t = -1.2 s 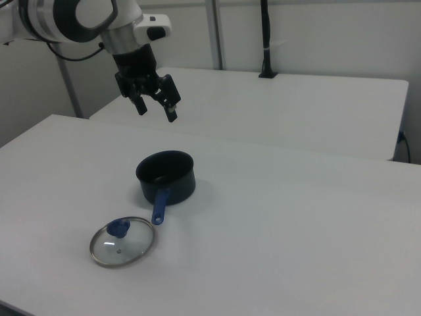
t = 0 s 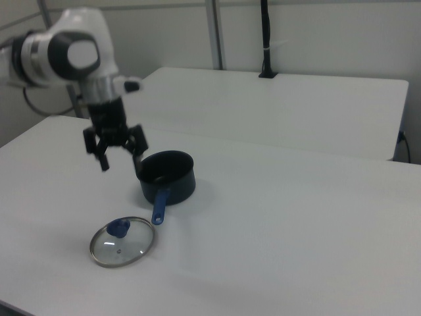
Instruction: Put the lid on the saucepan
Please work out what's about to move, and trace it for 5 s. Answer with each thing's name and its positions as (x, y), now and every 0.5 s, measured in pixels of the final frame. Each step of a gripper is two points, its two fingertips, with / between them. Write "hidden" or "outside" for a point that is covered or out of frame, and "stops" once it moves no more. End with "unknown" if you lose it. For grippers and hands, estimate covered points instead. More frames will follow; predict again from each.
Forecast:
glass lid with blue knob: (122, 241) (122, 241) (122, 241) (119, 242) (117, 230) (116, 217) (127, 196) (145, 172) (158, 157) (161, 162) (162, 164)
gripper: (140, 168)/(110, 168) (129, 227)/(101, 226) (137, 230)/(112, 227) (134, 235)/(110, 230) (126, 235)/(106, 231) (123, 228)/(107, 225) (119, 166)/(104, 163) (146, 138)/(134, 132) (165, 160)/(154, 154) (167, 163)/(156, 158) (169, 161)/(153, 153)

